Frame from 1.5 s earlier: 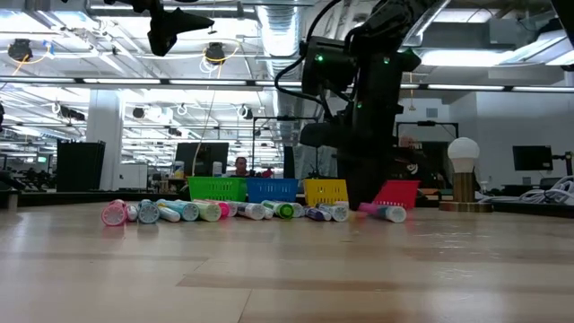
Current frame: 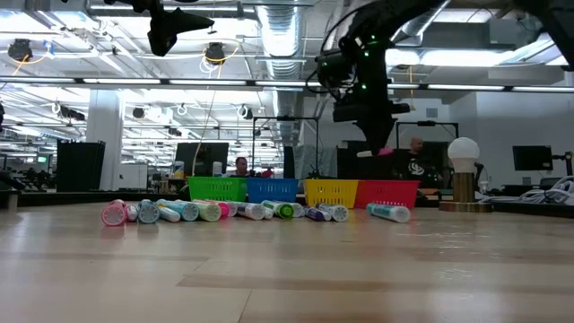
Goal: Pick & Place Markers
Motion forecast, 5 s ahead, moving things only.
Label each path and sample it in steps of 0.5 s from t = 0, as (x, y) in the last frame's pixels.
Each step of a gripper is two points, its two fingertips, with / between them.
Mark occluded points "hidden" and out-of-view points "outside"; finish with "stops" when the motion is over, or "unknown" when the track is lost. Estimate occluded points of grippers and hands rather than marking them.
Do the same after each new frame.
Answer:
robot's left gripper: (215, 24)/outside (215, 24)/outside (218, 16)/outside outside (248, 6)/outside (222, 63)/(225, 41) (193, 67)/(189, 46) (184, 68)/(177, 43) (181, 63)/(171, 34) (181, 61)/(172, 31) (182, 60)/(173, 30)
robot's right gripper: (377, 155)/(379, 154) (384, 157)/(387, 157) (381, 157)/(387, 155) (376, 134)/(383, 133) (371, 123)/(378, 129) (307, 123)/(314, 132) (222, 128)/(232, 137) (232, 166)/(242, 170) (244, 179)/(252, 182) (248, 198)/(262, 201) (254, 200)/(268, 203)

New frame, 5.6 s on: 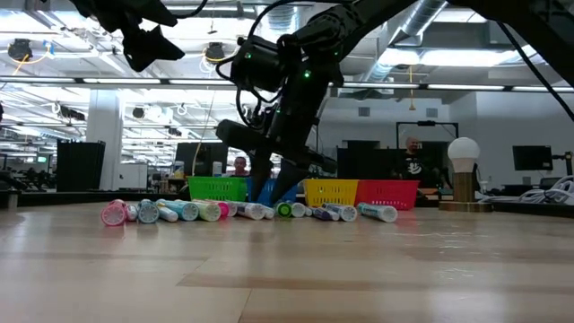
white marker: hidden hidden (272, 212) (272, 211) (271, 210) (273, 210) (274, 209) (275, 209) (288, 179) (303, 142) (341, 128)
teal and white glue stick: (378, 212) (378, 212) (379, 212) (386, 212) (390, 213) stops
green-capped glue stick: (283, 209) (288, 209) (294, 209) (299, 209) (295, 209) (297, 209) (305, 209) stops
white glue stick: (295, 210) (300, 210) (305, 210) (322, 210) (328, 210) stops
purple-capped marker: (326, 214) (323, 214) (320, 214) (336, 215) (341, 215) stops
slim orange and white marker: hidden hidden (331, 214) (347, 214) (352, 214) stops
white glue stick: (341, 212) (344, 212) (346, 213) (364, 213) (369, 213) stops
robot's right gripper: (253, 200)/(269, 203) (251, 198)/(267, 202) (253, 214)/(269, 216) (260, 213)/(262, 214) (261, 196)/(261, 196) (253, 192)/(262, 193) (256, 210)/(274, 211) (267, 213)/(269, 213) (271, 187)/(273, 187) (298, 144)/(300, 144) (343, 125)/(345, 124)

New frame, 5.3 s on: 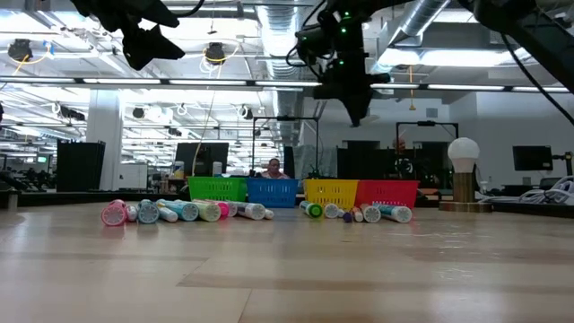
orange-capped marker: (261, 211) (261, 211) (261, 211) (261, 211) (261, 211) (261, 211) (261, 211) (264, 211) (269, 212) stops
robot's left gripper: (185, 57)/(177, 28) (185, 58)/(179, 30) (185, 59)/(180, 31) (184, 60)/(179, 33) (182, 61)/(175, 33) (178, 64)/(171, 35) stops
robot's right gripper: (360, 126)/(361, 125) (381, 165)/(384, 164) (377, 169)/(385, 165) (345, 129)/(357, 129) (275, 101)/(287, 107) (259, 118)/(269, 124) (250, 166)/(259, 170) (239, 191)/(258, 197) (241, 200)/(260, 205) (249, 199)/(264, 202) (263, 195)/(276, 197)

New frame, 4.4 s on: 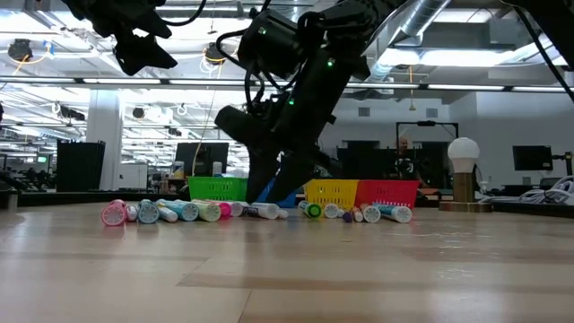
orange-capped marker: (272, 212) (272, 212) (280, 212) (282, 212) (279, 212) (280, 213) (284, 213) (289, 213) (276, 186) (301, 145) (357, 146)
robot's right gripper: (250, 201)/(265, 204) (264, 196)/(277, 197) (261, 205)/(275, 206) (266, 212)/(276, 213) (266, 209)/(269, 209) (266, 209)/(270, 210) (277, 224)/(281, 224) (283, 227)/(285, 226) (261, 186)/(263, 186) (302, 141)/(305, 140) (360, 145)/(361, 144)

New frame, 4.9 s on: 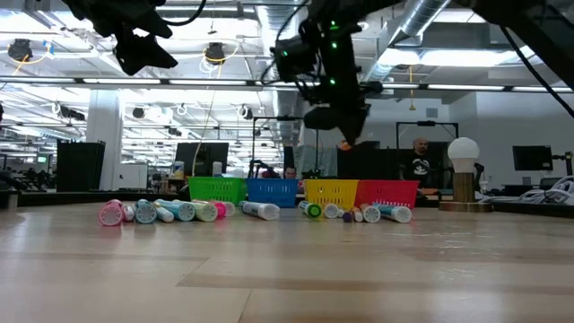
orange-capped marker: (353, 144) (373, 157) (385, 165) hidden hidden hidden hidden hidden hidden hidden hidden
yellow-capped marker: (273, 207) (273, 207) (273, 207) (273, 207) (273, 207) (273, 207) (273, 207) (281, 191) (290, 174) (311, 159) (339, 145)
robot's left gripper: (177, 66)/(170, 39) (176, 67)/(169, 40) (177, 68)/(170, 41) (176, 68)/(170, 40) (176, 60)/(167, 32) (166, 51)/(155, 23) stops
robot's right gripper: (355, 144)/(356, 143) (379, 161)/(383, 158) (381, 167)/(385, 164) (357, 150)/(362, 147) (267, 115)/(274, 116) (267, 167)/(274, 168) (258, 178)/(279, 180) (262, 214)/(282, 214) (283, 208)/(286, 207) (340, 112)/(343, 111) (375, 104)/(377, 103)

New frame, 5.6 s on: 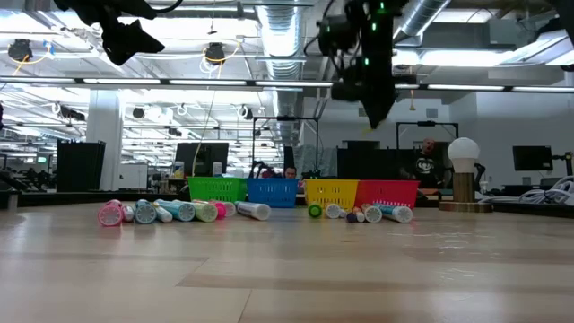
yellow-capped marker: (374, 127) (387, 158) (390, 167) hidden hidden hidden hidden hidden hidden hidden hidden
translucent pink glue stick: (111, 213) (111, 213) (111, 213) (111, 213) (111, 213) (111, 213) (111, 213) (111, 213) (111, 213) (94, 213) (73, 213)
white marker: (127, 213) (127, 213) (127, 213) (127, 213) (127, 213) (127, 213) (127, 213) (127, 213) (127, 213) (118, 213) (106, 213)
light blue glue stick: (144, 212) (144, 212) (144, 212) (144, 212) (144, 212) (144, 212) (144, 212) (144, 212) (144, 212) (138, 212) (131, 212)
robot's left gripper: (164, 50)/(155, 20) (164, 50)/(155, 20) (164, 50)/(155, 20) (164, 50)/(155, 20) (163, 55)/(147, 26) (168, 86)/(149, 61) (165, 126)/(130, 118) (182, 141)/(155, 141) (171, 156)/(157, 156) (164, 188)/(147, 190) (167, 199)/(150, 201)
robot's right gripper: (375, 131)/(377, 130) (390, 168)/(393, 166) (387, 171)/(394, 168) (386, 172)/(397, 167) (369, 104)/(379, 103) (366, 48)/(371, 52) (366, 45)/(372, 52) (360, 79)/(367, 83) (356, 76)/(364, 81) stops

